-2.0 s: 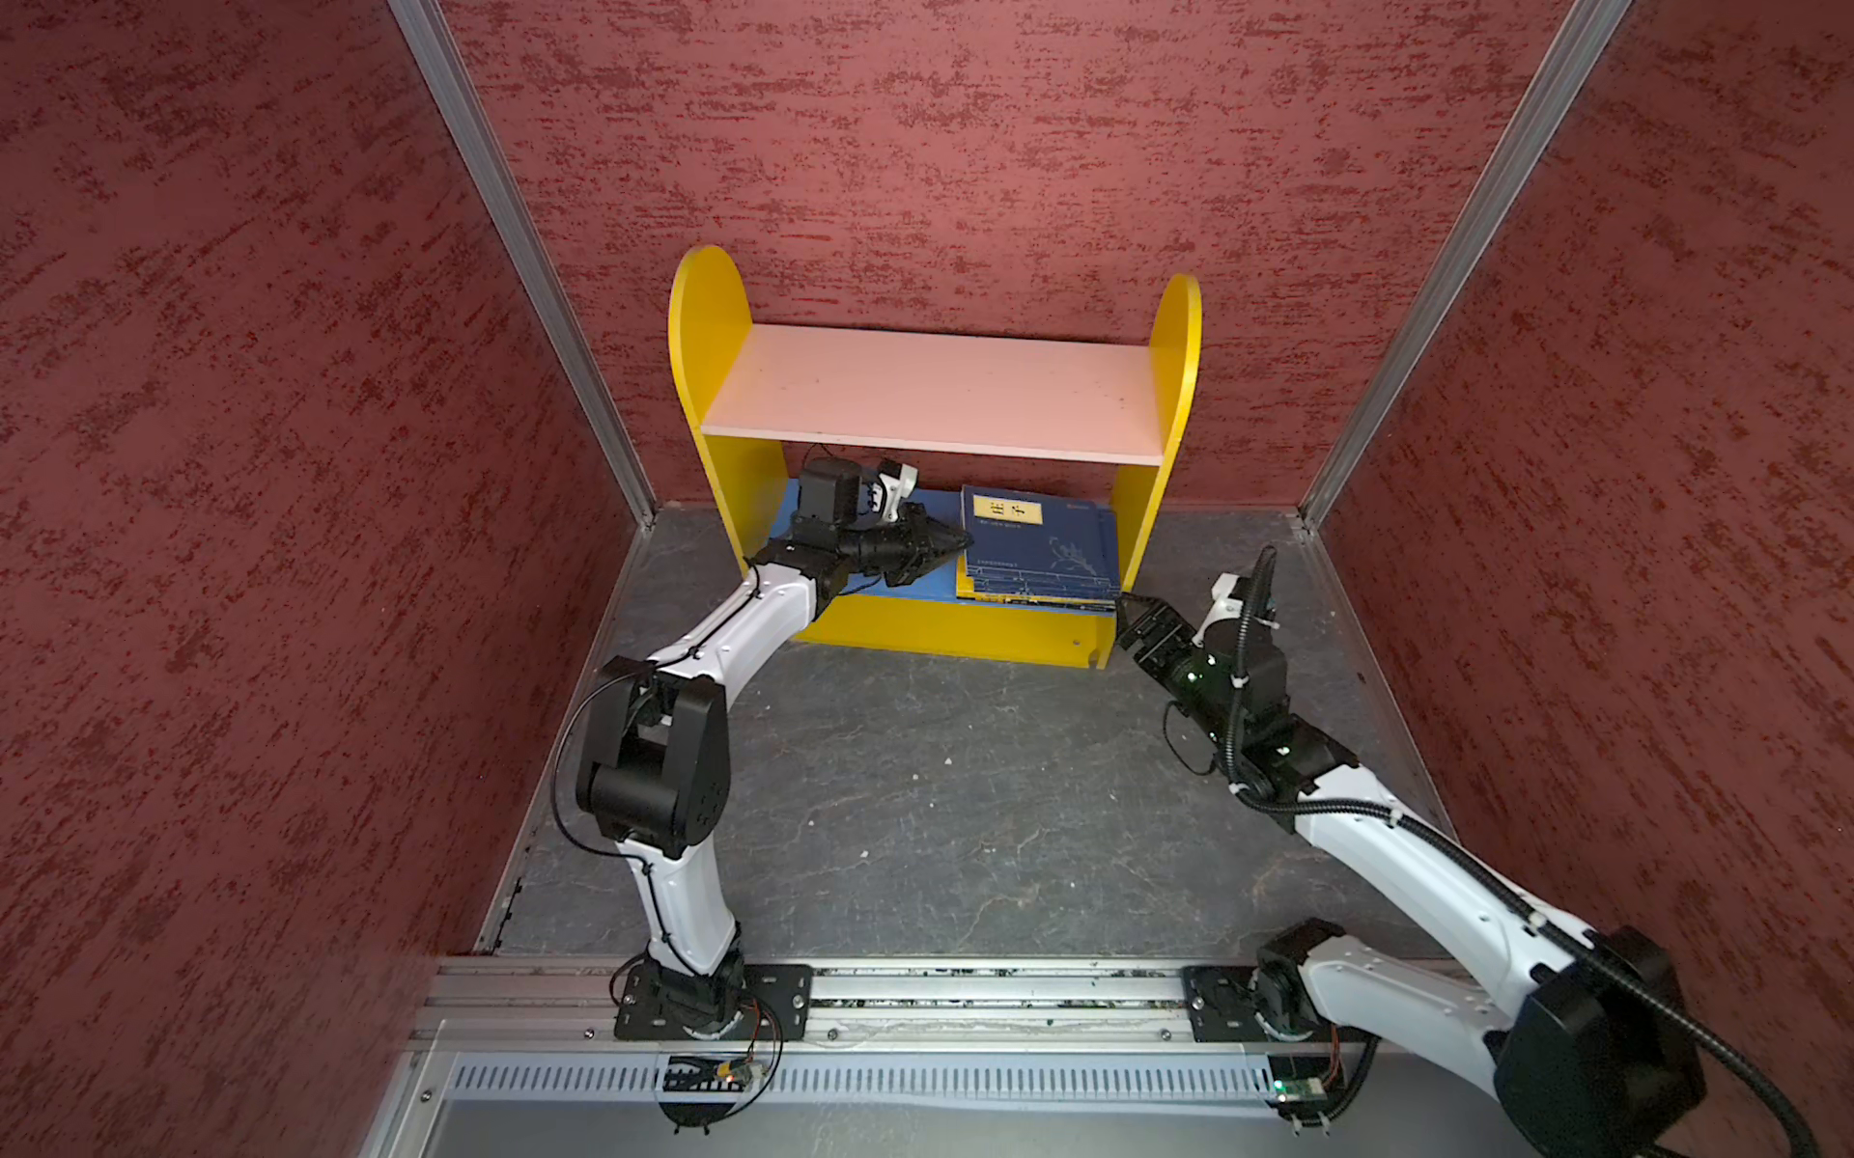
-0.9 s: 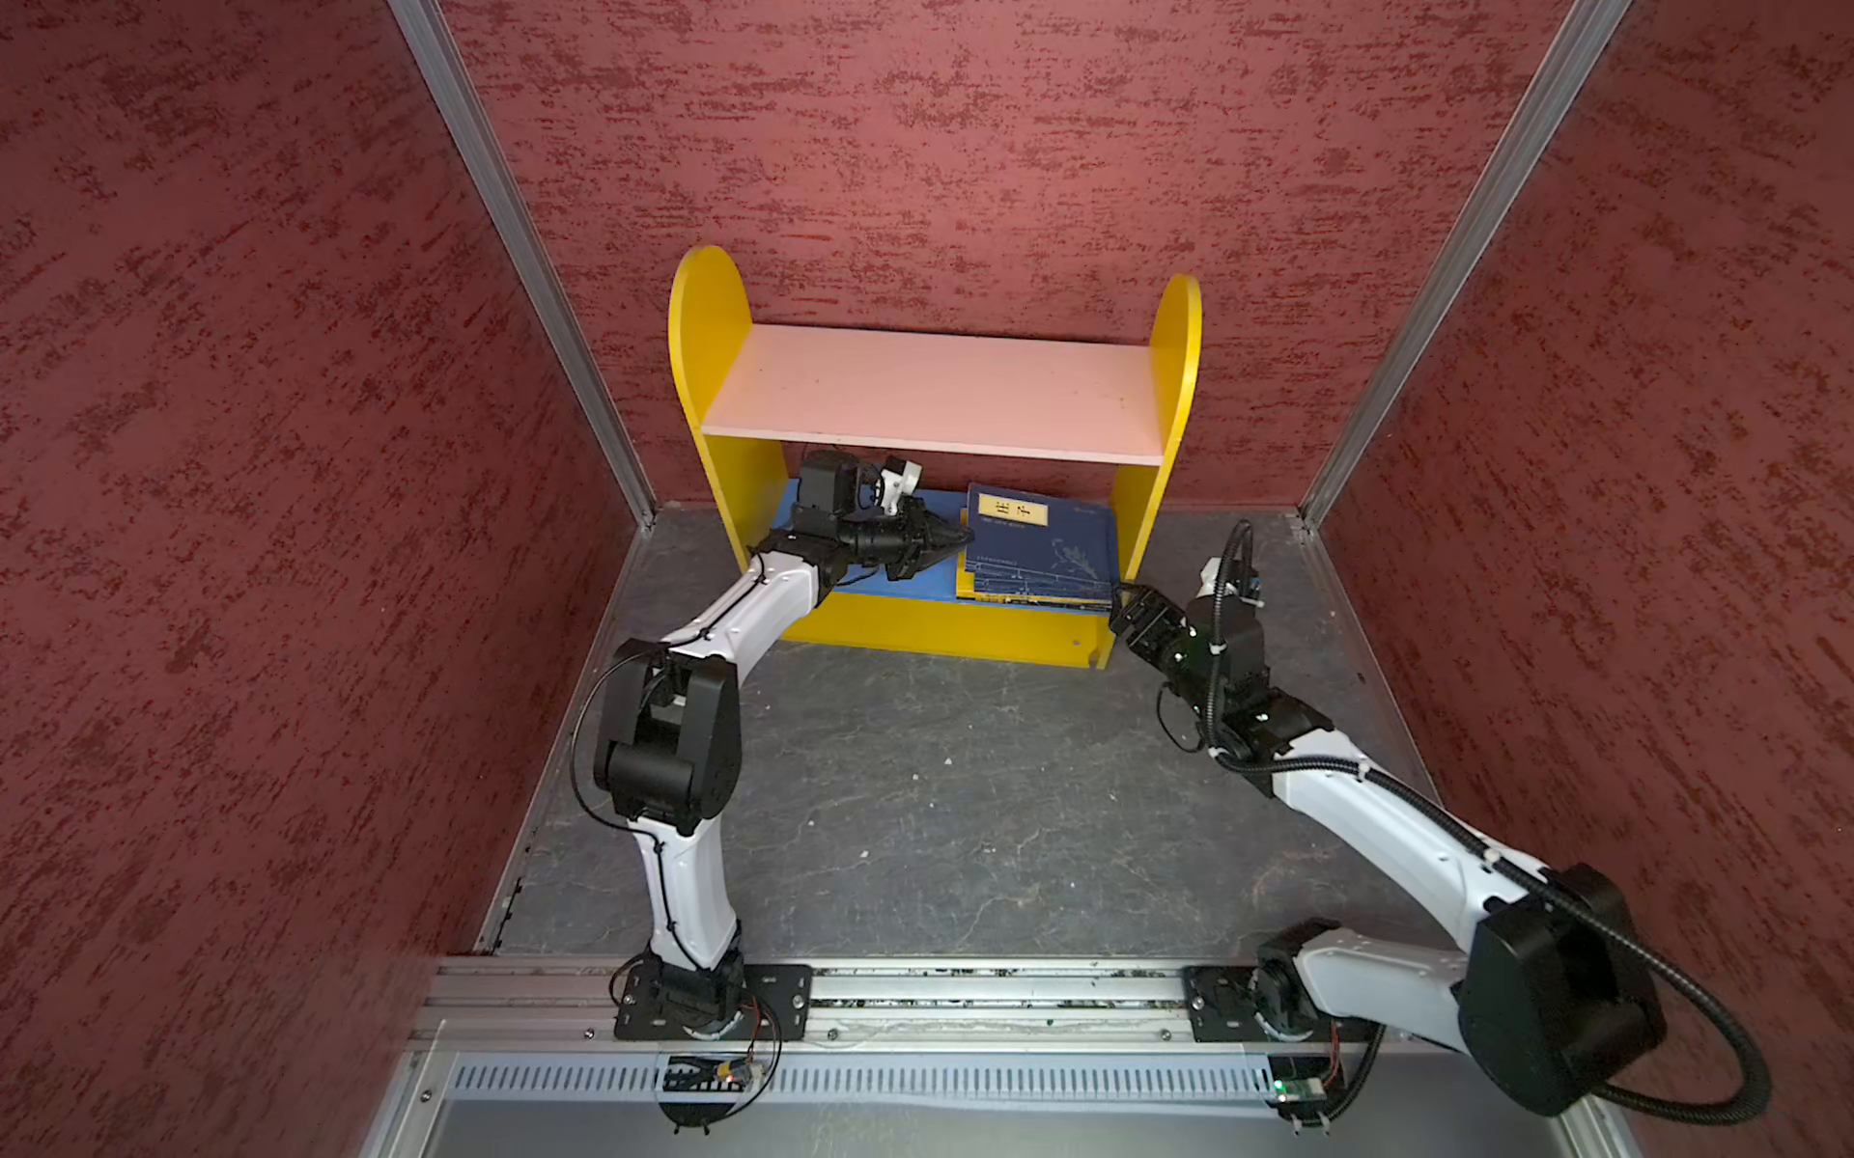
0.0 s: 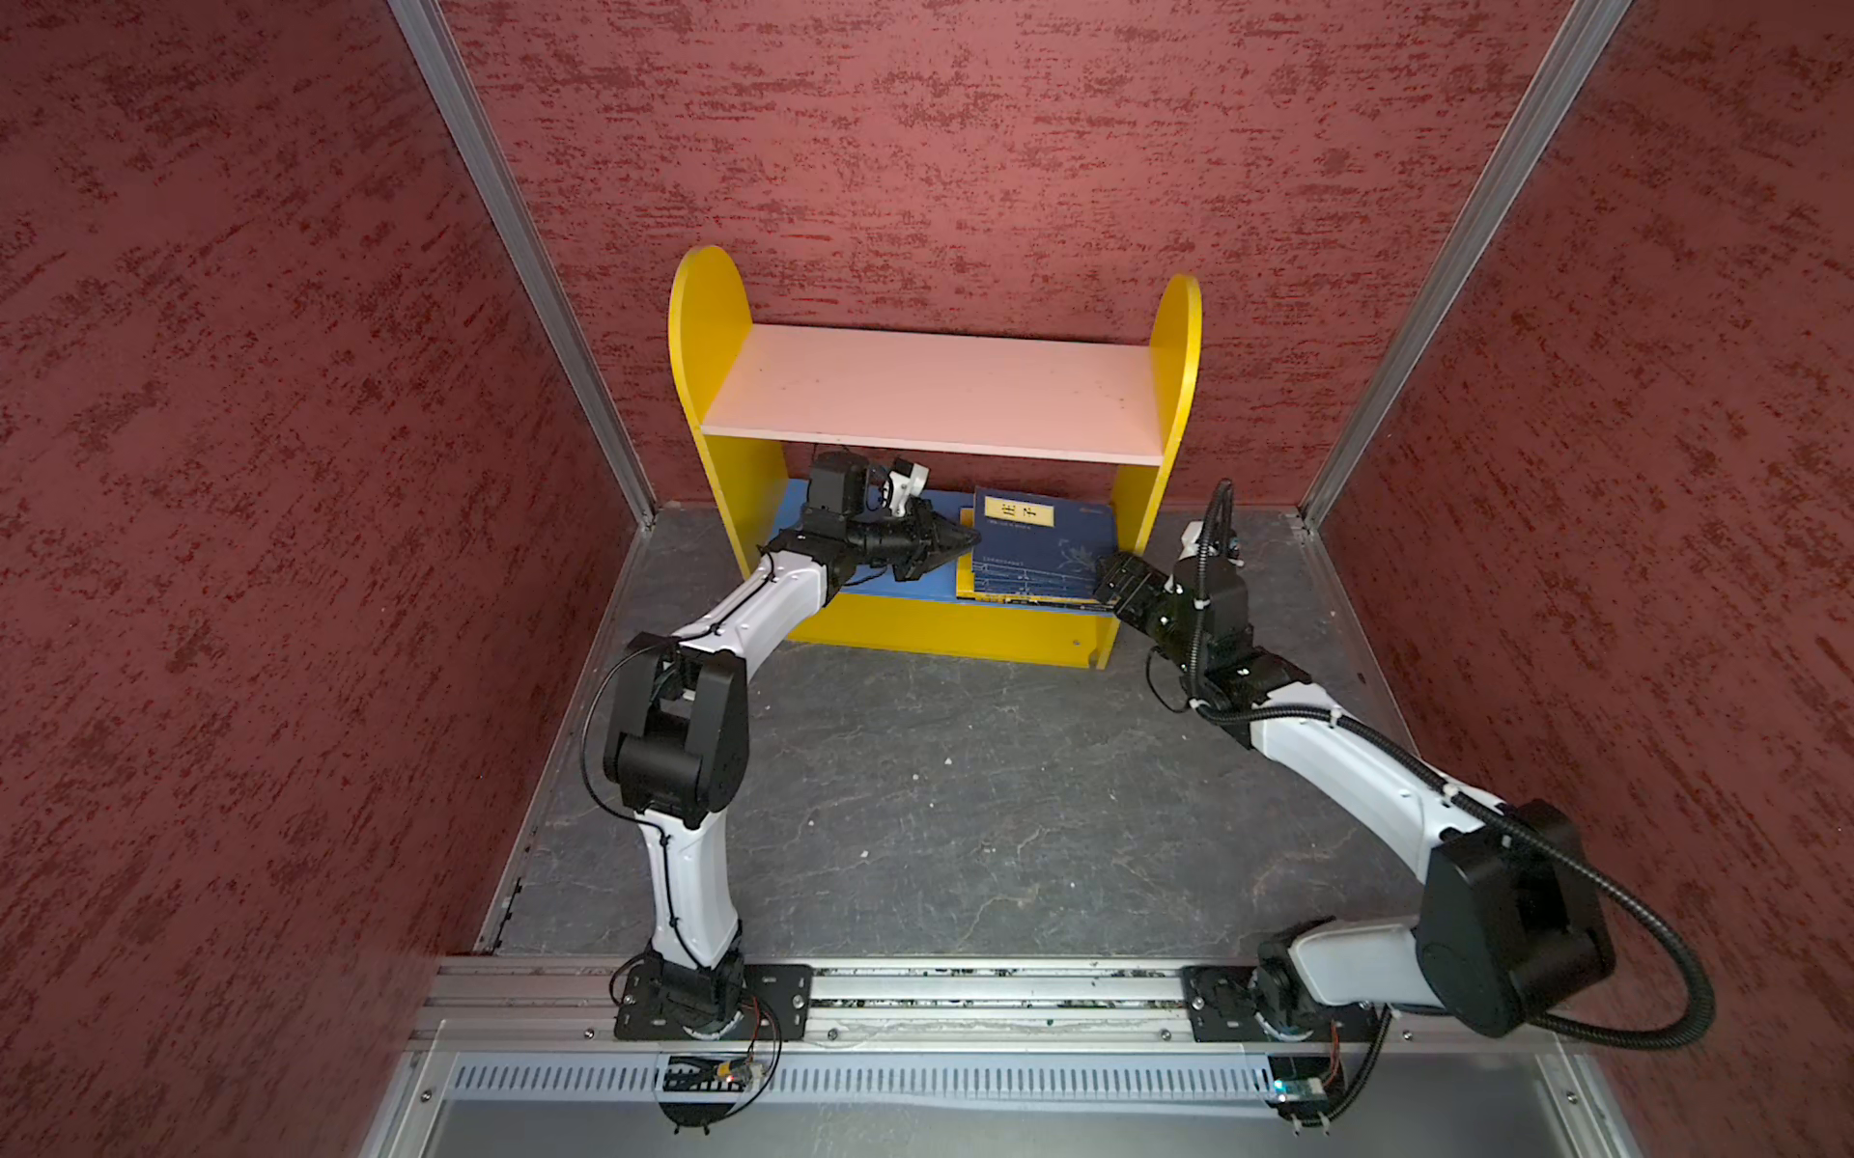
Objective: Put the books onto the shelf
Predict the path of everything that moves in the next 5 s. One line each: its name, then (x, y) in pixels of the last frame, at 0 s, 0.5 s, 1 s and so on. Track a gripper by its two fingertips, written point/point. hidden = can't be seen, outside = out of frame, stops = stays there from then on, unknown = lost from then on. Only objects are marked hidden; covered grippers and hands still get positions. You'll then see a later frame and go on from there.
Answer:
robot's left gripper: (977, 540)/(979, 538) (982, 539)/(984, 536) (984, 539)/(986, 537) (984, 540)/(986, 537) (982, 546)/(985, 543) (972, 552)/(983, 541) (947, 550)/(961, 534) (935, 570)/(954, 553) (883, 640)/(910, 626) (761, 694)/(817, 666) (675, 749)/(740, 704)
robot's right gripper: (1104, 557)/(1155, 589) (1099, 556)/(1151, 588) (1092, 554)/(1144, 585) (1087, 556)/(1140, 585) (1090, 558)/(1142, 587) (1092, 559)/(1143, 589) (1086, 560)/(1138, 587) (1095, 535)/(1150, 555) (1124, 604)/(1180, 624) (1182, 648)/(1245, 680) (1222, 694)/(1291, 735)

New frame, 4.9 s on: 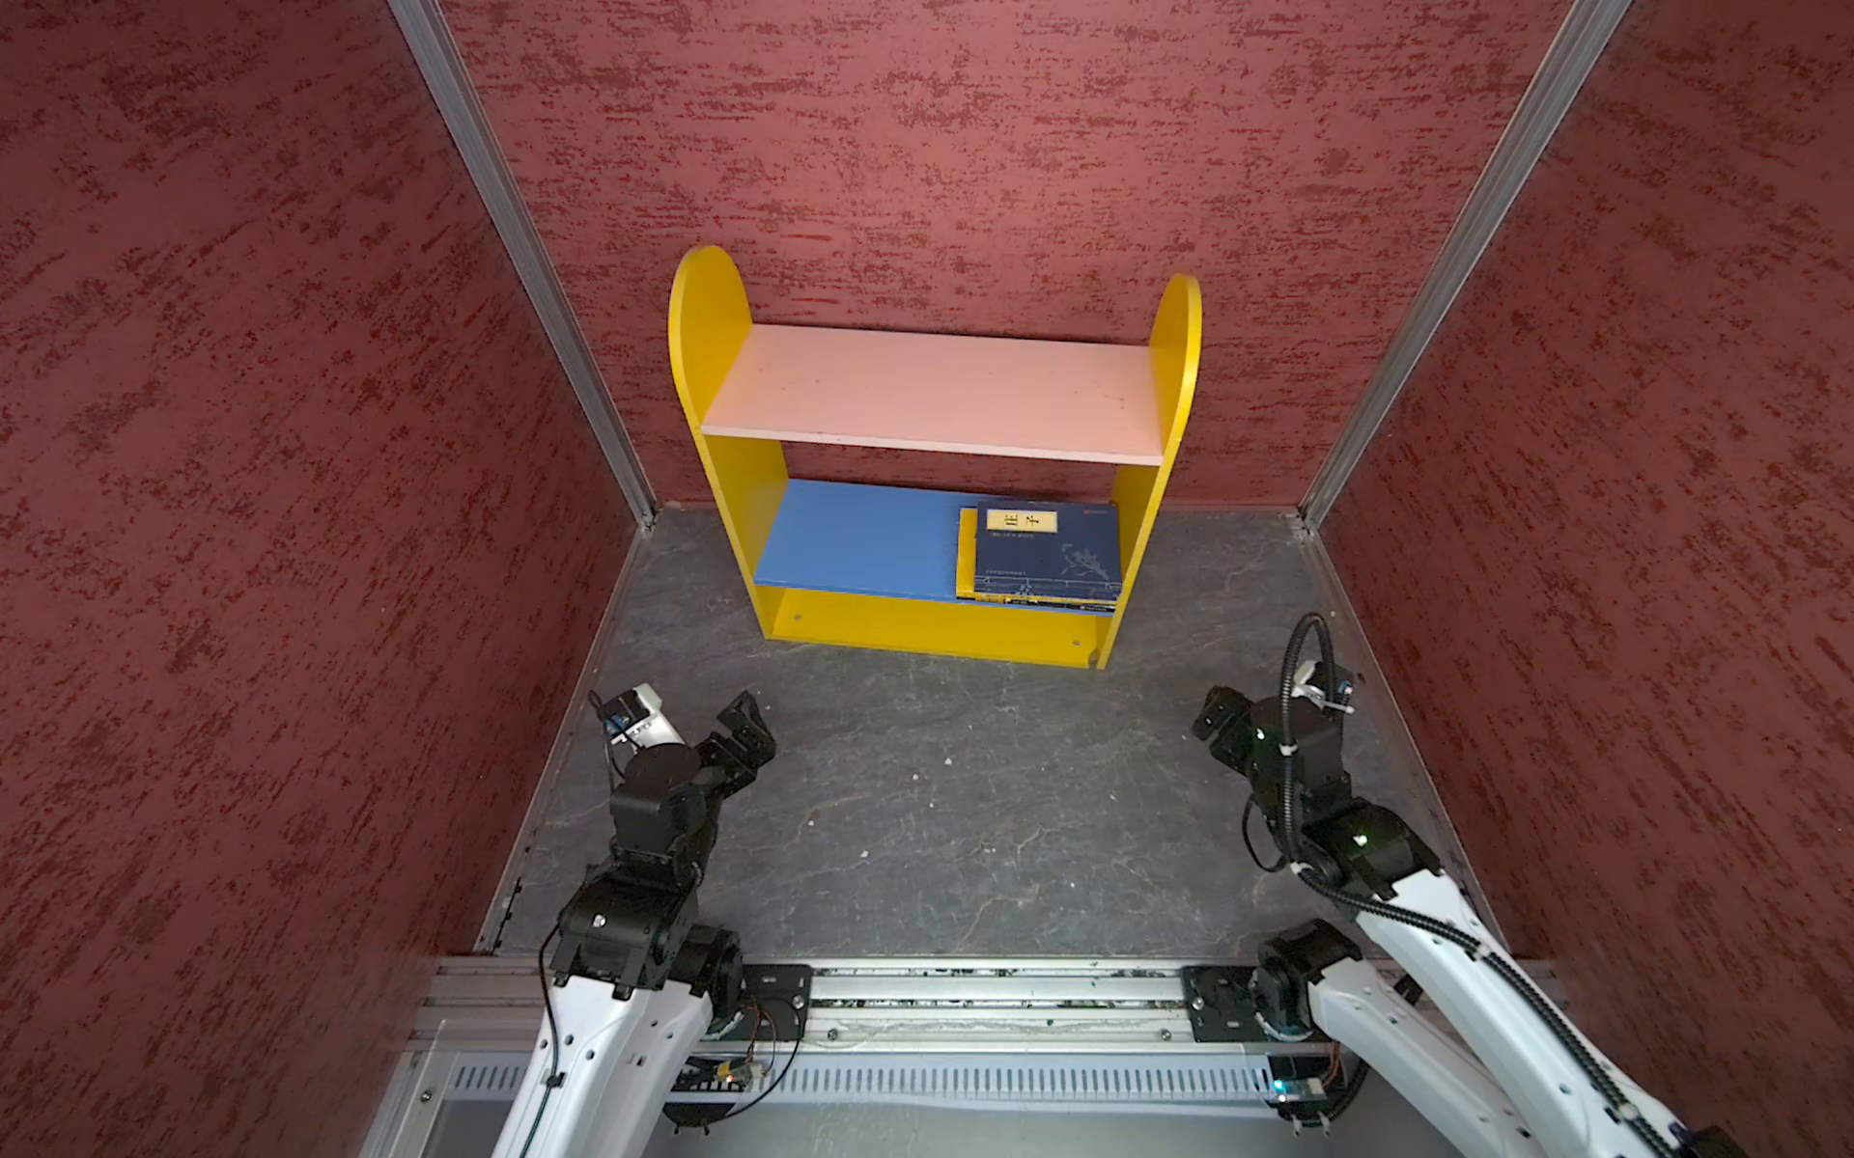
robot's left gripper: (685, 740)/(750, 698) (674, 748)/(741, 707) (731, 686)/(810, 675) (702, 704)/(781, 690) (689, 706)/(765, 687) (738, 648)/(811, 646) (706, 649)/(778, 640) stops
robot's right gripper: (1214, 691)/(1281, 732) (1256, 698)/(1326, 744) (1251, 679)/(1324, 718) (1249, 683)/(1321, 716) (1244, 668)/(1315, 699) (1238, 649)/(1311, 675) (1234, 630)/(1306, 652) stops

